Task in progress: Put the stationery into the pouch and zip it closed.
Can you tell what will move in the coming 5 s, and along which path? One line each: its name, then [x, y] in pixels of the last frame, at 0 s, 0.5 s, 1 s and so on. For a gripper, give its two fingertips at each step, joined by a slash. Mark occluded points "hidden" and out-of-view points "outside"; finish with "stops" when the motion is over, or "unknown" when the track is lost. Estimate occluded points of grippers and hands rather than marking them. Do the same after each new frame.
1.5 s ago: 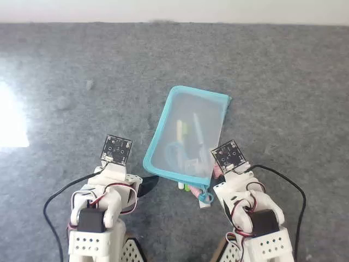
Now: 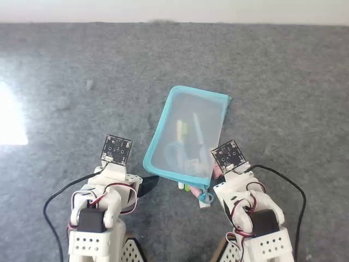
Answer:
translucent pouch with blue zipper: [188, 135] [188, 135] [188, 135] [187, 135] [186, 134] [185, 133] [186, 133] [188, 129] [195, 109] [199, 91] [200, 83]
left gripper: [119, 168]/[159, 176] [119, 168]/[159, 176] [119, 168]/[159, 176] [115, 167]/[154, 174] [111, 165]/[149, 171] [107, 164]/[144, 168] [74, 158]/[110, 149] stops
right gripper: [221, 176]/[226, 174] [221, 176]/[226, 174] [221, 176]/[226, 174] [218, 171]/[223, 169] [213, 166]/[219, 163] [209, 160]/[215, 157] [183, 166]/[188, 162] [186, 161]/[192, 157] [197, 139]/[203, 136] [207, 114]/[213, 112] [210, 113]/[217, 112]

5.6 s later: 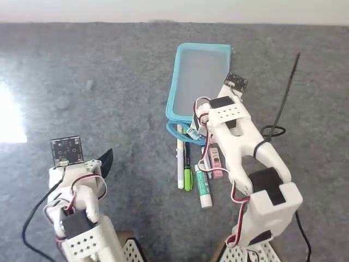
translucent pouch with blue zipper: [200, 83] [198, 82] [198, 77] [205, 74] [208, 73] [201, 75] [193, 78] [191, 79] [199, 79] [207, 80] [228, 75]
left gripper: [76, 157]/[112, 148] [76, 157]/[112, 148] [76, 157]/[112, 148] [76, 157]/[112, 149] [76, 155]/[112, 148] [75, 148]/[115, 142] [74, 142]/[117, 135] [74, 137]/[120, 132] [75, 137]/[121, 132] [77, 136]/[123, 132] [78, 135]/[125, 133]
right gripper: [209, 134]/[221, 135] [213, 133]/[219, 133] [221, 121]/[225, 121] [229, 96]/[234, 96] [230, 76]/[235, 76] [204, 79]/[209, 78] [178, 83]/[183, 80] [175, 83]/[180, 81] [207, 80]/[212, 78] [238, 77]/[243, 76] [251, 65]/[256, 64]

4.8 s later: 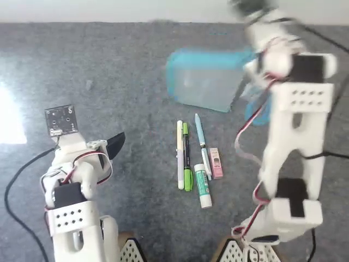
translucent pouch with blue zipper: [212, 80] [253, 69] [196, 83] [187, 81] [171, 91] [158, 106] [162, 109] [172, 103] [174, 122] [175, 111] [176, 113]
left gripper: [77, 135]/[124, 132] [79, 135]/[126, 133] [80, 135]/[127, 134] [80, 135]/[127, 134] [80, 135]/[127, 134] [85, 128]/[132, 128] [94, 108]/[139, 112] [84, 73]/[133, 71] [77, 68]/[127, 67] [82, 80]/[129, 89] [111, 83]/[140, 104]
right gripper: [257, 75]/[262, 74] [241, 50]/[247, 49] [183, 63]/[188, 60] [195, 68]/[200, 65] [176, 81]/[180, 78] [154, 103]/[157, 99] [156, 115]/[159, 111] [163, 122]/[165, 117] [179, 113]/[181, 109] [184, 103]/[187, 99] [181, 106]/[184, 102]

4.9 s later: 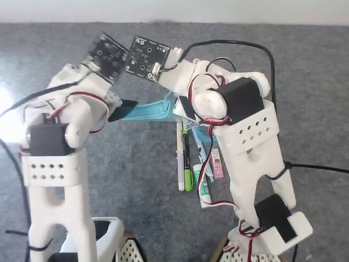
translucent pouch with blue zipper: [176, 112] [177, 115] [185, 118] [194, 121] [203, 124] [204, 132] [208, 141] [211, 147] [216, 127] [212, 124] [199, 145]
left gripper: [109, 81]/[139, 102] [117, 92]/[144, 116] [124, 94]/[150, 118] [131, 97]/[155, 121] [137, 99]/[161, 124] [137, 101]/[154, 121] [145, 99]/[170, 118] [160, 107]/[191, 122] [164, 124]/[191, 135] [148, 127]/[175, 132] [123, 119]/[154, 115]
right gripper: [181, 105]/[184, 101] [181, 108]/[184, 104] [187, 127]/[190, 117] [193, 146]/[196, 131] [199, 165]/[202, 145] [200, 170]/[204, 147] [208, 190]/[206, 164] [213, 204]/[211, 184] [216, 172]/[225, 144] [211, 146]/[226, 114] [198, 139]/[217, 113]

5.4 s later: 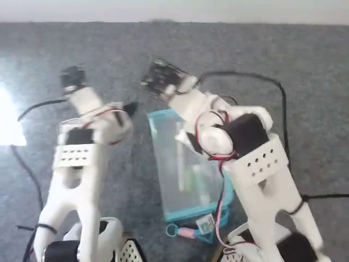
translucent pouch with blue zipper: [189, 162] [184, 162] [179, 162] [173, 162] [173, 162] [173, 162] [173, 162] [172, 161] [165, 151] [156, 136] [156, 135]
left gripper: [103, 114]/[138, 102] [92, 119]/[126, 107] [81, 125]/[114, 111] [71, 131]/[101, 116] [72, 130]/[103, 115] [75, 129]/[108, 117] [75, 128]/[108, 116] [75, 127]/[108, 115] [75, 127]/[108, 115] [72, 128]/[105, 115] [58, 130]/[89, 115]
right gripper: [188, 134]/[210, 112] [190, 141]/[210, 122] [192, 148]/[209, 133] [195, 154]/[209, 143] [200, 135]/[215, 127] [190, 144]/[205, 135] [192, 171]/[201, 157] [196, 193]/[200, 176] [192, 177]/[200, 164] [190, 156]/[201, 146] [169, 165]/[180, 154]

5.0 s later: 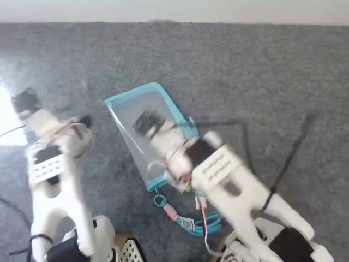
translucent pouch with blue zipper: [156, 135] [156, 135] [156, 135] [156, 135] [156, 130] [157, 120] [157, 107] [154, 95] [148, 99] [146, 101] [144, 100]
left gripper: [58, 130]/[89, 115] [8, 140]/[31, 119] outside outside outside [25, 104]/[68, 108] [64, 96]/[111, 104] [83, 123]/[134, 123] [89, 121]/[141, 127] [91, 118]/[139, 125] [91, 119]/[136, 123]
right gripper: [169, 165]/[180, 154] [159, 192]/[169, 180] [158, 204]/[169, 192] [161, 206]/[168, 198] [167, 187]/[171, 183] [176, 158]/[180, 153] [171, 126]/[175, 122] [163, 110]/[167, 106] [154, 119]/[158, 115] [146, 127]/[150, 123] [148, 132]/[152, 128]

